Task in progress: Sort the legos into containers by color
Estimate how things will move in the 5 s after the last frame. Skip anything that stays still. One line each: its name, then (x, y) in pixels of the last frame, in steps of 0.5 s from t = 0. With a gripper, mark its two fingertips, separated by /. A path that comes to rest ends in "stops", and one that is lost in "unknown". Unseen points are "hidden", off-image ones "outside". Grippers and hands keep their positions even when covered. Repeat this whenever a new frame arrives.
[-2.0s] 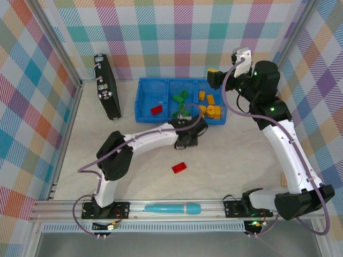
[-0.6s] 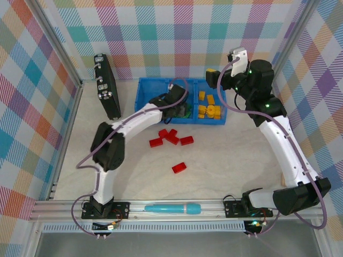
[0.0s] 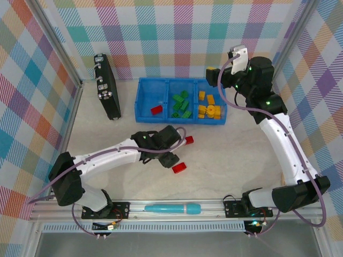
red lego brick: (179, 168) hidden hidden hidden hidden hidden hidden hidden hidden (158, 107) (158, 107)
robot's left gripper: (165, 147)/(173, 159) (175, 159)/(183, 172) (178, 164)/(183, 172) (171, 155)/(175, 159) (154, 99)/(160, 100) (153, 106)/(159, 105) (150, 109)/(160, 109) (145, 127)/(156, 136) (154, 135)/(161, 145) (156, 140)/(161, 147) (154, 138)/(158, 141)
robot's right gripper: (209, 68)/(230, 61) (209, 68)/(230, 61) (211, 67)/(233, 60) (212, 67)/(234, 60) (211, 67)/(233, 60) (211, 67)/(233, 60) (208, 69)/(229, 62) (203, 67)/(223, 61) (203, 67)/(223, 61) (205, 66)/(225, 61) (205, 66)/(226, 61)

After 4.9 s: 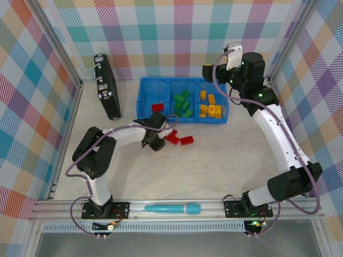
red lego brick: (186, 140) (186, 140) (186, 140) (186, 140) (186, 140) hidden hidden hidden (158, 100) (153, 111) (153, 111)
robot's left gripper: (156, 141)/(159, 145) (154, 104)/(159, 106) (147, 107)/(155, 108) (154, 99)/(165, 105) (182, 124)/(188, 135) (188, 133)/(193, 144) (187, 137)/(191, 145) (175, 133)/(179, 136) (155, 100)/(160, 101) (149, 101)/(157, 101) (144, 108)/(154, 108)

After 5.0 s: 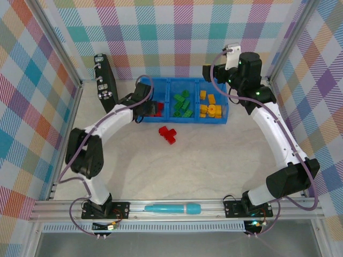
red lego brick: (169, 138) (169, 138) (169, 138) (168, 141) hidden hidden hidden hidden hidden (148, 113) (148, 113)
robot's left gripper: (144, 108)/(154, 108) (157, 136)/(168, 133) (166, 142)/(176, 138) (169, 141)/(174, 139) (161, 131)/(166, 129) (146, 104)/(151, 103) (147, 109)/(154, 107) (145, 103)/(156, 103) (164, 126)/(172, 134) (171, 125)/(178, 134) (169, 126)/(177, 134)

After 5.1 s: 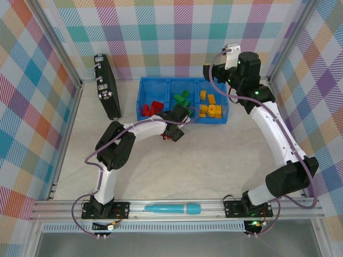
red lego brick: (170, 134) (170, 134) hidden hidden hidden hidden (158, 110) hidden hidden hidden hidden
robot's left gripper: (168, 125)/(176, 134) (170, 127)/(177, 134) (171, 131)/(175, 134) (165, 116)/(170, 118) (145, 92)/(151, 93) (148, 105)/(156, 106) (142, 98)/(154, 98) (144, 130)/(157, 131) (151, 133)/(164, 134) (153, 134)/(165, 134) (152, 133)/(159, 133)

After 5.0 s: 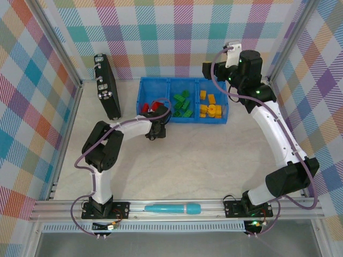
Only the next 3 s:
blue three-compartment bin: (183, 100) (183, 100) (182, 100) (182, 100) (174, 102) stops
green lego brick: (188, 114) (188, 114) (187, 114) (187, 114) (180, 116) stops
red lego brick: (158, 105) (158, 105) (158, 105) hidden (150, 104) stops
red lego brick: (145, 109) (145, 109) (145, 110) (145, 110) (138, 108) stops
red lego brick: hidden (148, 113) (148, 113) (148, 113) (139, 111) stops
red lego brick: hidden (158, 110) (158, 110) (158, 110) (151, 110) stops
robot's left gripper: (152, 133)/(159, 133) (145, 99)/(153, 99) (146, 101)/(154, 100) (144, 101)/(159, 100) (114, 101)/(133, 98) (98, 132)/(118, 129) (106, 130)/(124, 128)
robot's right gripper: (206, 63)/(226, 59) (202, 61)/(222, 58) (203, 88)/(222, 85) (214, 107)/(234, 104) (217, 115)/(236, 112) (222, 121)/(241, 120) (225, 125)/(243, 123)

